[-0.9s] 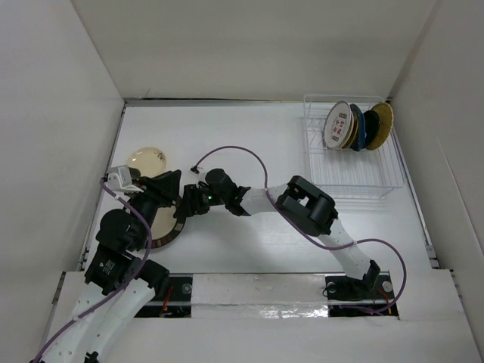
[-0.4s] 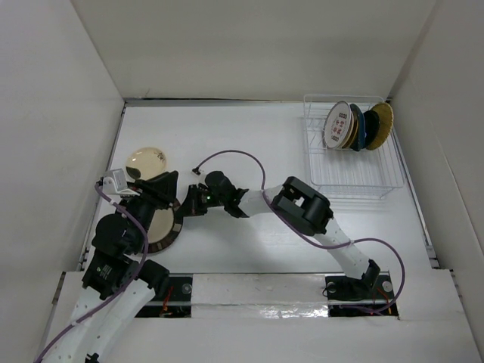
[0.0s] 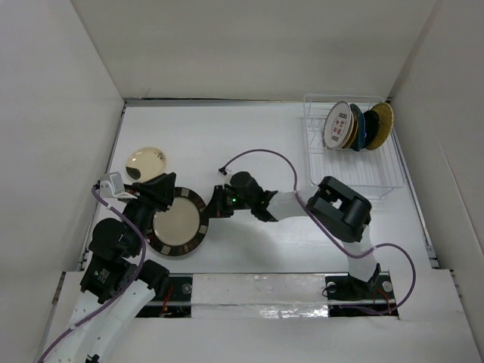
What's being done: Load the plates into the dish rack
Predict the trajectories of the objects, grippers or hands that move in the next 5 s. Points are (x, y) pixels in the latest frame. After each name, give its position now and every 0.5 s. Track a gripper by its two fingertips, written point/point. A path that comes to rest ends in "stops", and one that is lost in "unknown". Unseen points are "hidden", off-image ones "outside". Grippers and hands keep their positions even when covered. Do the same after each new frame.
dark-rimmed plate: (177, 222) (286, 95) (325, 101) (336, 105) (338, 106) (334, 115) (330, 119) stops
small cream plate: (146, 164) (146, 164) (146, 164) (146, 164) (146, 164) (146, 164) (146, 164) (146, 164) (146, 164) (150, 161) (154, 154)
robot's left gripper: (166, 173)/(173, 172) (160, 174)/(167, 173) (165, 173)/(172, 172) (169, 172)/(177, 171) (171, 171)/(178, 170) (176, 166)/(187, 164) (183, 167)/(199, 157) (141, 168)/(141, 166) (139, 190)/(143, 175) (143, 179)/(144, 175) (144, 173)/(144, 171)
robot's right gripper: (200, 215)/(200, 215) (303, 111)/(303, 111) (354, 99)/(354, 99) (353, 107)/(353, 107) (356, 106)/(356, 106) (343, 120)/(343, 120) (321, 108)/(343, 112) (298, 120)/(298, 120) (296, 119)/(298, 119) (308, 117)/(309, 117) (277, 127)/(283, 125)

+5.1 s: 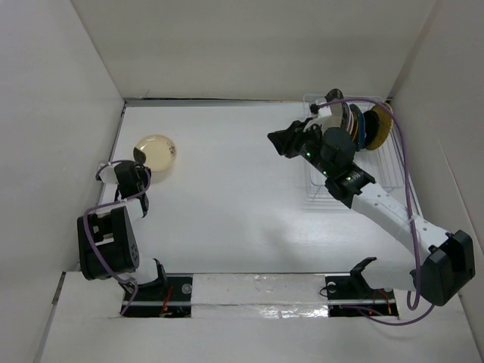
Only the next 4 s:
small cream plate: (155, 153) (180, 151) (208, 150) (221, 147) (287, 109) (324, 119) (321, 126) (317, 129) hidden
robot's left gripper: (144, 168)/(144, 167) (166, 164)/(166, 163) (192, 161)/(192, 160) (199, 158)/(200, 158) (206, 159)/(213, 158) (206, 162)/(216, 162) (206, 164)/(216, 164) (201, 160)/(211, 160) (181, 151)/(191, 152)
robot's right gripper: (268, 133)/(273, 132) (247, 135)/(263, 129) (237, 141)/(254, 136) (231, 145)/(231, 145) (307, 96)/(308, 96) (335, 109)/(335, 109) (331, 119)/(331, 119) (301, 107)/(320, 107) (267, 131)/(272, 127)

